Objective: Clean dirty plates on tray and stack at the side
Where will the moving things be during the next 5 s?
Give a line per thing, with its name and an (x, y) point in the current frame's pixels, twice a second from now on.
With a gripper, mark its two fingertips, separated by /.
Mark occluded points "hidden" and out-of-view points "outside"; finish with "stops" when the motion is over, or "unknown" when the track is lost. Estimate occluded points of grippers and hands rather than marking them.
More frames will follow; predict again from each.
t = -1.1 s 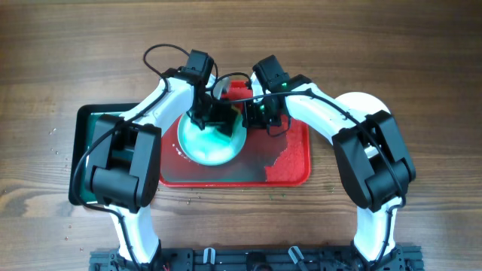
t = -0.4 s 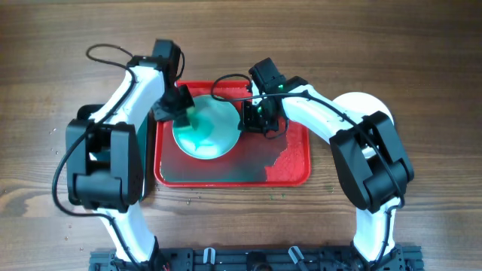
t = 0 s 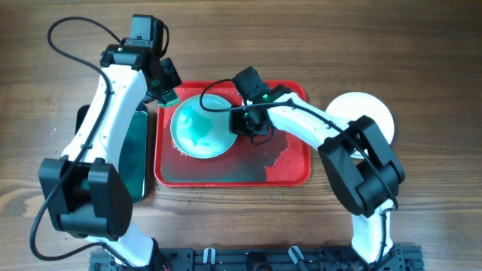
light teal plate: (204, 126) (250, 107) (258, 104) (272, 100) (313, 108) (359, 125) stops
green sponge: (168, 99) (167, 103) (167, 103) (167, 103) (167, 103) (160, 115) (142, 146) (128, 170) (127, 167) stops
robot's left gripper: (165, 87)/(165, 87) (164, 92)/(164, 92) (164, 92)/(164, 92) (164, 92)/(164, 92) (164, 93)/(164, 93) (162, 102)/(162, 102) (116, 140)/(116, 140) (120, 156)/(120, 156) (100, 167)/(115, 144) (135, 123)/(161, 99) (135, 123)/(161, 99)
robot's right gripper: (236, 129)/(237, 130) (285, 102)/(285, 102) (280, 97)/(280, 97) (262, 121)/(262, 121) (387, 107)/(387, 107) (372, 128)/(384, 139) (336, 105)/(358, 114) (338, 114)/(361, 123) (338, 114)/(361, 123) (347, 108)/(379, 108) (362, 109)/(399, 125)

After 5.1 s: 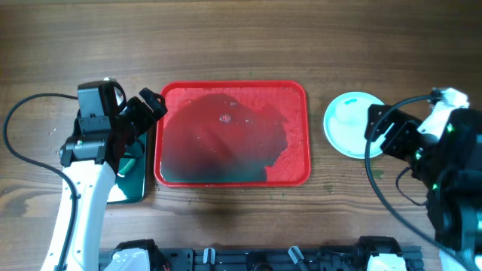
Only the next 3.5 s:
green sponge: (126, 164) (126, 164) (126, 164) (126, 163) (119, 157) (111, 152) stops
robot's left gripper: (135, 123)/(161, 99) (135, 123)/(161, 99) (135, 123)/(161, 99) (127, 128)/(155, 104) (125, 144)/(162, 139) stops
robot's right gripper: (372, 106)/(412, 122) (350, 133)/(393, 130) (338, 140)/(377, 135) stops

